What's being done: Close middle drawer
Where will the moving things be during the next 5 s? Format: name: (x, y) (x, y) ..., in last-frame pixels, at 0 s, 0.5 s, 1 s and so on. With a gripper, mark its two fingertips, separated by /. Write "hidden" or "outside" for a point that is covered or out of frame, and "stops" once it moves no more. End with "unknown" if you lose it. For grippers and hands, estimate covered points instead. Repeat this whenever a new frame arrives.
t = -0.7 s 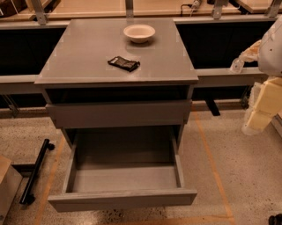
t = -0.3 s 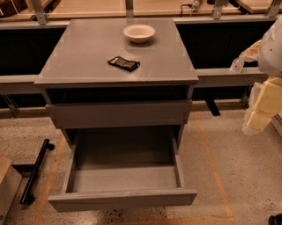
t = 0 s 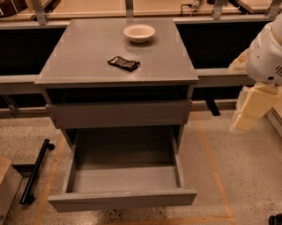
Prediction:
robot gripper: (229, 69)/(234, 131) (207, 113)/(208, 138) (197, 132)/(196, 142) (192, 139)/(191, 145) (182, 147)/(182, 151) (173, 157)/(173, 160) (168, 169)/(168, 172) (164, 180)/(164, 183) (161, 185)/(161, 188) (158, 188)/(159, 192) (153, 197)/(155, 201)

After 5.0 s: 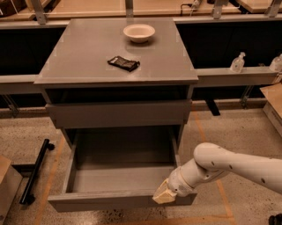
gray drawer: (123, 171) (123, 169) (123, 167) (123, 164) (123, 160) (123, 156) (123, 152) (123, 148) (123, 148) (123, 147) (123, 143)
robot gripper: (153, 197)/(155, 201) (153, 197)/(154, 201) (153, 198)/(154, 202) (152, 194)/(154, 198) (152, 183)/(153, 187) (153, 171)/(155, 175) (152, 166)/(154, 170) (151, 161)/(153, 165) (150, 161)/(152, 165) (149, 161)/(151, 165) (149, 158)/(151, 162)

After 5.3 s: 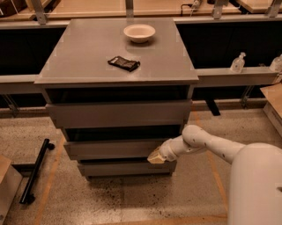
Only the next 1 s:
robot gripper: (148, 158)/(150, 162) (149, 155)/(150, 166) (153, 145)/(149, 176)

